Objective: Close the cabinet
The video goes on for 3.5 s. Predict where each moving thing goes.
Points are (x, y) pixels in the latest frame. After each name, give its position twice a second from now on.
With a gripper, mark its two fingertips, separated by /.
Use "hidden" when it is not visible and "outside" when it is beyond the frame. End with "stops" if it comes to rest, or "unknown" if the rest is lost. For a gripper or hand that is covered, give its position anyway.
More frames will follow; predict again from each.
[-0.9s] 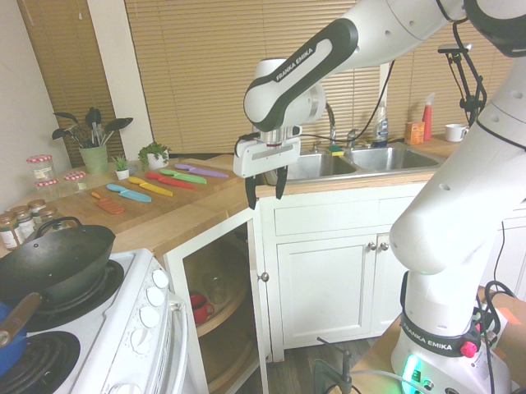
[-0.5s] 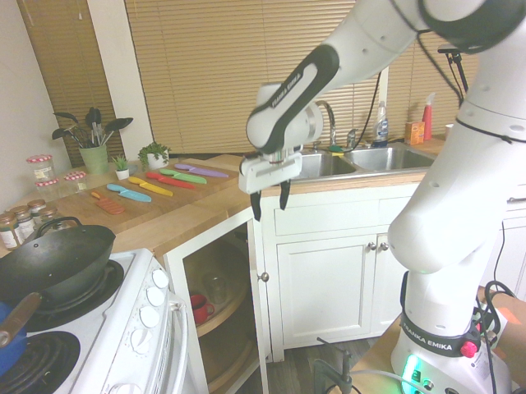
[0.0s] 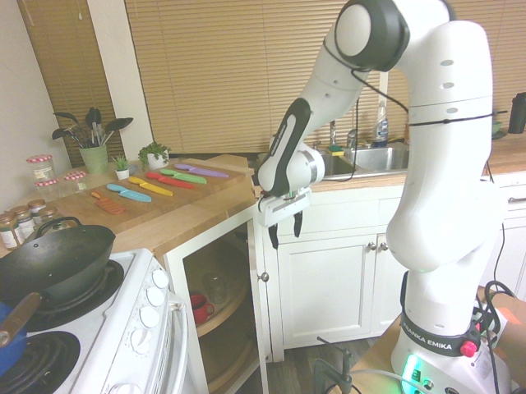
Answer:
white cabinet door with metal knob: (259, 314) (259, 314) (259, 314) (259, 314) (259, 314) (254, 314) (238, 308) (230, 302)
robot gripper: (275, 249)/(297, 237) (265, 268)/(283, 253) (265, 264)/(278, 253) (267, 261)/(274, 255) (265, 263)/(269, 260) (255, 266)/(258, 263) (223, 258)/(226, 256) (220, 257)/(223, 255)

